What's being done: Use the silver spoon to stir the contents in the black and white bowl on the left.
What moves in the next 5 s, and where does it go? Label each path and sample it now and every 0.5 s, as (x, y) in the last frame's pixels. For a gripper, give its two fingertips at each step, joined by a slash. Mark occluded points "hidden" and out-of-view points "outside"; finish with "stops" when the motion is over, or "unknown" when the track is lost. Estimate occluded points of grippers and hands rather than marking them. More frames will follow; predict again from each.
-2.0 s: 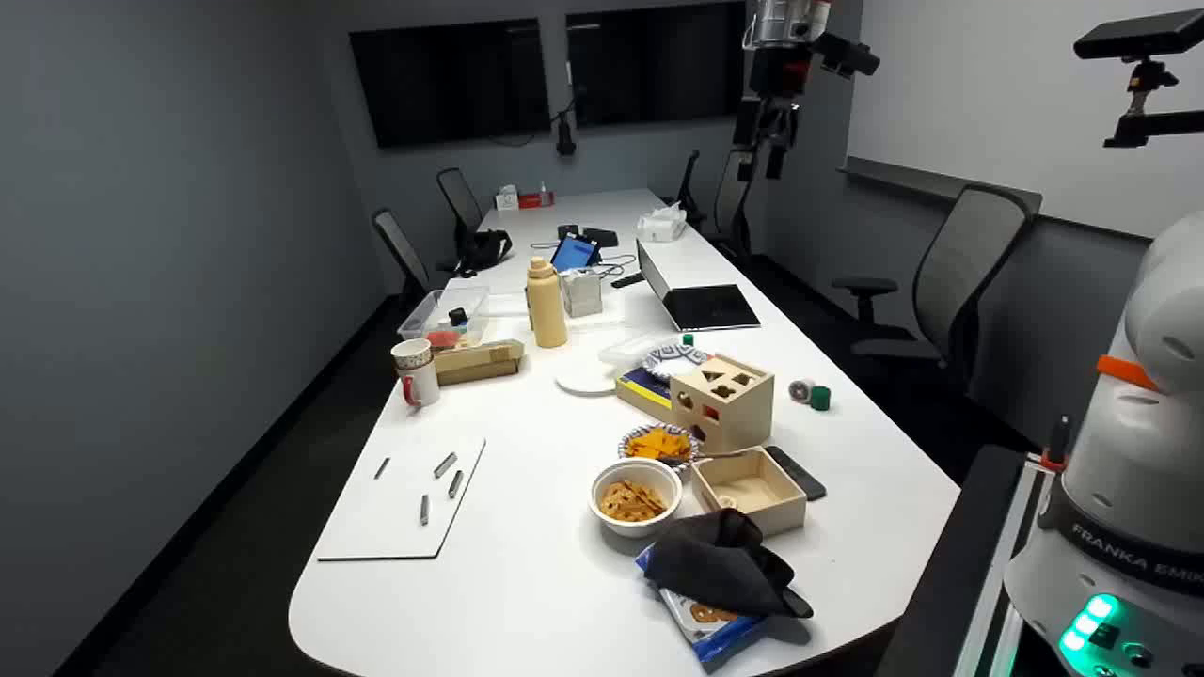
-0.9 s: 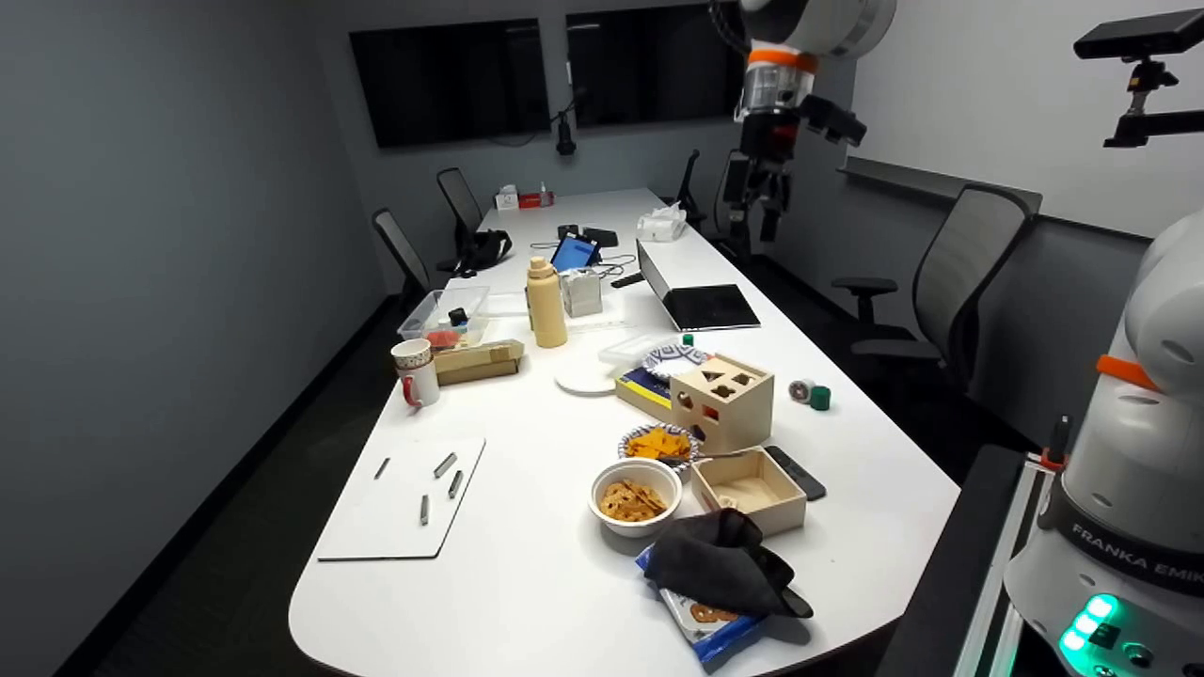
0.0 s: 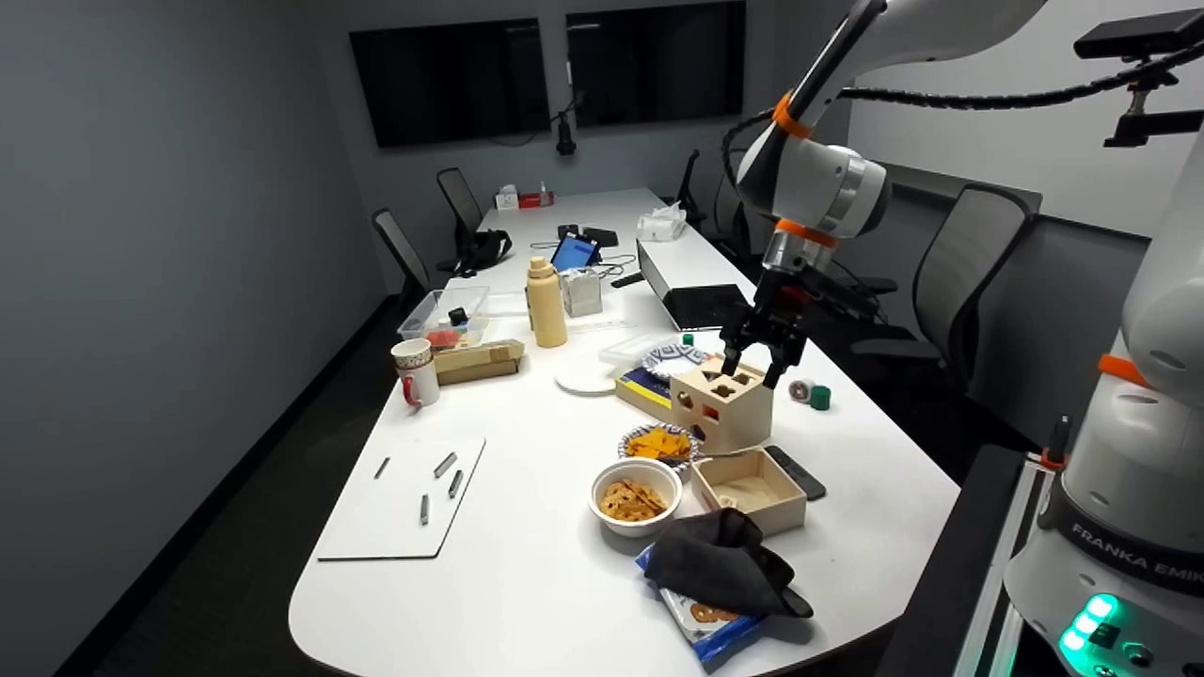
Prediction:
silver spoon: (705, 457) (705, 457) (705, 457) (705, 457) (705, 457) (705, 457) (704, 456) (702, 454) (702, 452) (699, 448) (684, 436)
gripper: (767, 388)/(729, 377) (778, 417)/(739, 399) (768, 434)/(731, 414) (762, 453)/(725, 431) (757, 468)/(720, 446) (750, 467)/(715, 444) (737, 468)/(720, 456) (727, 467)/(725, 465) (726, 462)/(724, 461) (728, 456)/(725, 456) (712, 451)/(710, 451)

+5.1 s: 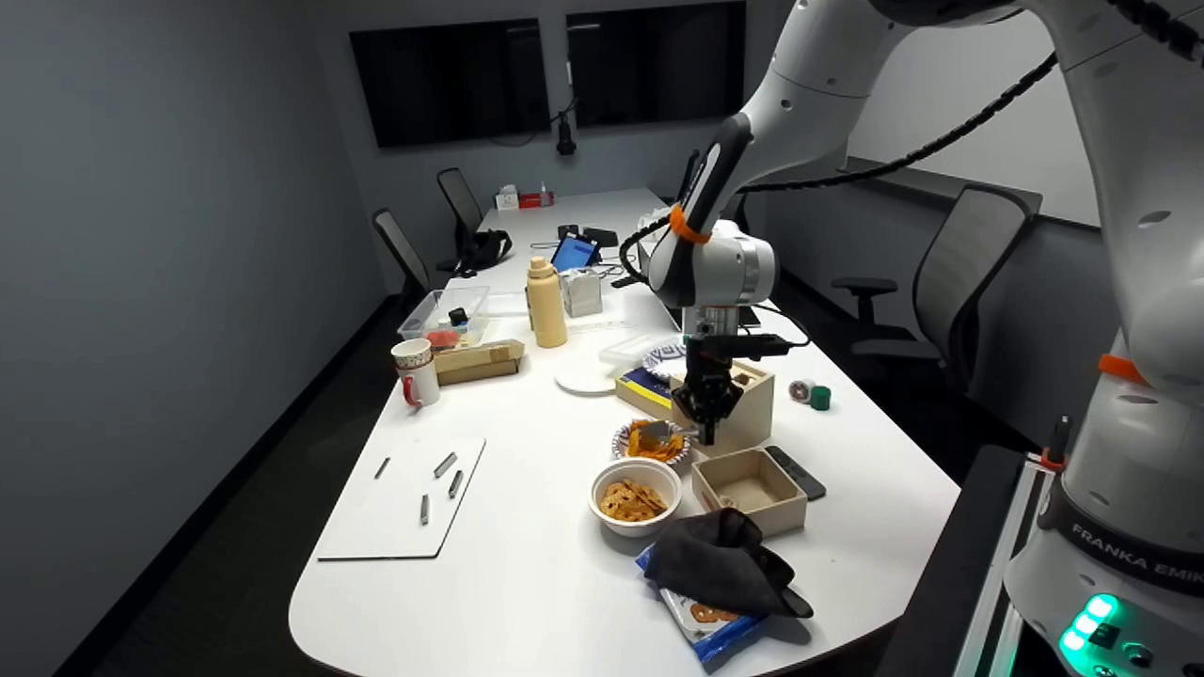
black and white patterned bowl of chips: (651, 446) (647, 446) (643, 447) (640, 448) (640, 448) (638, 449) (630, 454) stops
gripper: (708, 443)/(706, 444) (729, 426)/(727, 427) (731, 444)/(729, 446) (713, 441)/(711, 442) (709, 429)/(707, 430) (714, 450)/(712, 451) (705, 469)/(704, 470) (699, 457)/(697, 459) (714, 441)/(713, 443) (712, 459)/(711, 461) (710, 474)/(708, 475)

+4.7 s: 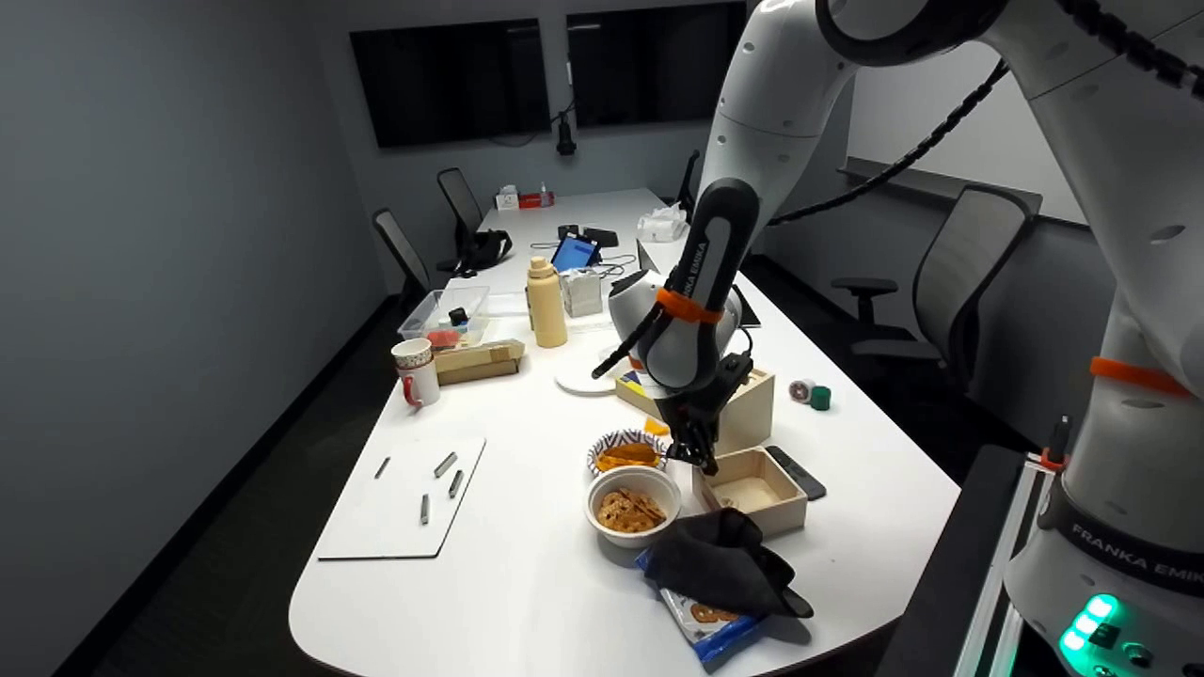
silver spoon: (675, 459) (674, 453) (678, 446) (678, 455) (672, 449) (689, 430) (687, 431) (683, 434) (679, 436) (684, 427) (690, 432)
gripper: (712, 469)/(710, 471) (706, 469)/(704, 470) (722, 450)/(721, 452) (730, 455)/(729, 457) (717, 455)/(716, 457) (736, 430)/(735, 432) (745, 431)/(744, 433) (737, 442)/(736, 444) (726, 440)/(724, 442) (731, 428)/(729, 430) (743, 426)/(742, 428)

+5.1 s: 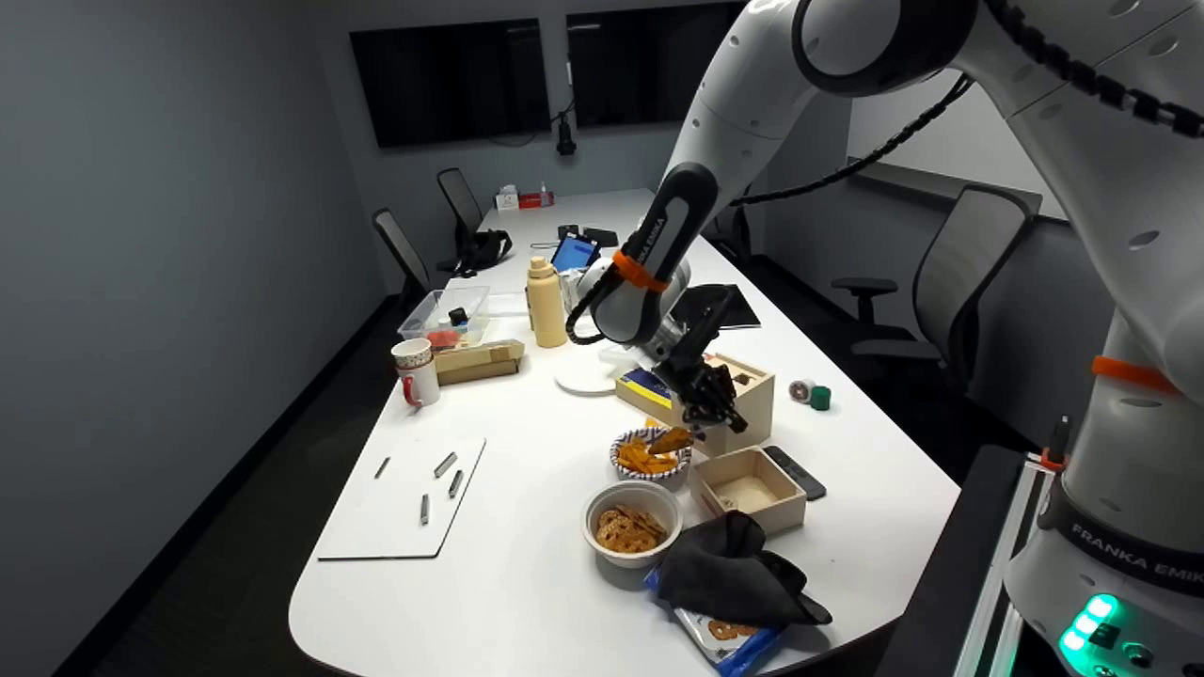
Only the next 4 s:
gripper: (743, 426)/(742, 428) (736, 442)/(735, 444) (725, 446)/(723, 448) (725, 440)/(724, 442) (721, 437)/(719, 439) (718, 434)/(716, 436) (719, 448)/(718, 449) (715, 459)/(713, 460) (723, 455)/(705, 469)

